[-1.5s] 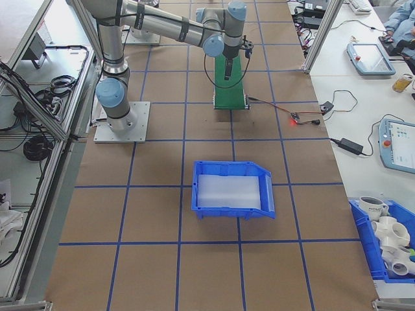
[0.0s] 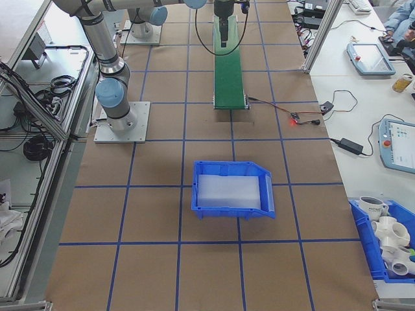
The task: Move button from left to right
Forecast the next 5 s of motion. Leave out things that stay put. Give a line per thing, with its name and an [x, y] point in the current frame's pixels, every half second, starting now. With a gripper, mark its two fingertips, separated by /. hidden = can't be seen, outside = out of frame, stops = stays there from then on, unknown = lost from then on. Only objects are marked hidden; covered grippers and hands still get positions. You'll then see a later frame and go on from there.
robot gripper: [224, 47]/[224, 40] [226, 51]/[226, 45] [227, 55]/[227, 48] [226, 58]/[226, 51] [227, 59]/[227, 52] [228, 59]/[228, 52] [229, 60]/[229, 52] [230, 60]/[230, 53] [231, 60]/[231, 53] [233, 61]/[233, 54] [235, 62]/[235, 55]

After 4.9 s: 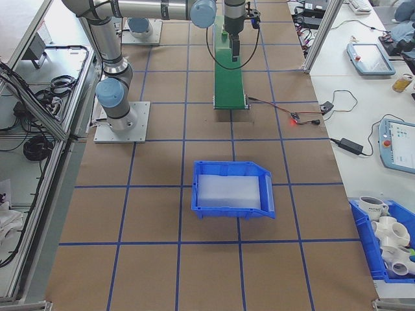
green push button: [224, 36] [224, 43] hidden hidden hidden hidden hidden hidden hidden [227, 80] [230, 88]
robot gripper: [235, 62]/[235, 54] [237, 68]/[237, 61] [237, 74]/[237, 66] [236, 79]/[236, 72] [235, 83]/[235, 76] [235, 85]/[235, 78] [235, 87]/[235, 80] [235, 87]/[235, 80] [233, 86]/[233, 79] [231, 84]/[231, 77] [234, 92]/[232, 85]

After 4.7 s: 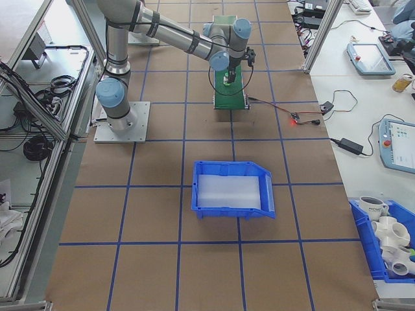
green push button: [227, 80] [232, 93] [237, 106] [240, 126] [238, 160] [236, 184] [235, 188] stops
robot gripper: [230, 83]/[230, 76] [235, 97]/[234, 90] [241, 111]/[237, 104] [244, 130]/[239, 124] [243, 163]/[234, 159] [243, 185]/[230, 183] [244, 187]/[226, 184] [244, 161]/[223, 155] [241, 117]/[220, 106] [236, 95]/[221, 84] [230, 75]/[223, 66]

